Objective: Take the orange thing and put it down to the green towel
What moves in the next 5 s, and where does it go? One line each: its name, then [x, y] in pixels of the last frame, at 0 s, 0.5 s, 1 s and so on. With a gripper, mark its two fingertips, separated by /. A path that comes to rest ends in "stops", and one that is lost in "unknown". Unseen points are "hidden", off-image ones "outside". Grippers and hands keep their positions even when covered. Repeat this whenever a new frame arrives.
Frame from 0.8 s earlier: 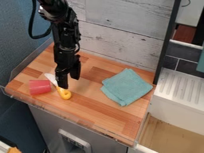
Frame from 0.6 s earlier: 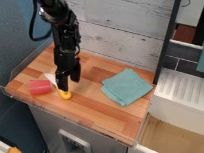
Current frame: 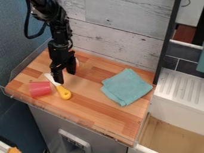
orange and white toy sushi: [72, 61] [72, 61] [72, 61] [72, 61] [73, 60] [74, 61] [73, 61] [81, 70] [88, 84] [94, 98] [98, 106]
black robot gripper: [60, 83]/[72, 74] [62, 70]/[75, 60] [62, 63]/[75, 54] [63, 64]/[76, 55] [66, 66]/[78, 58] [69, 67]/[78, 60] [69, 66]/[77, 57] [80, 77]/[87, 67] [86, 91]/[92, 80] [92, 106]/[98, 94] [96, 114]/[101, 102]

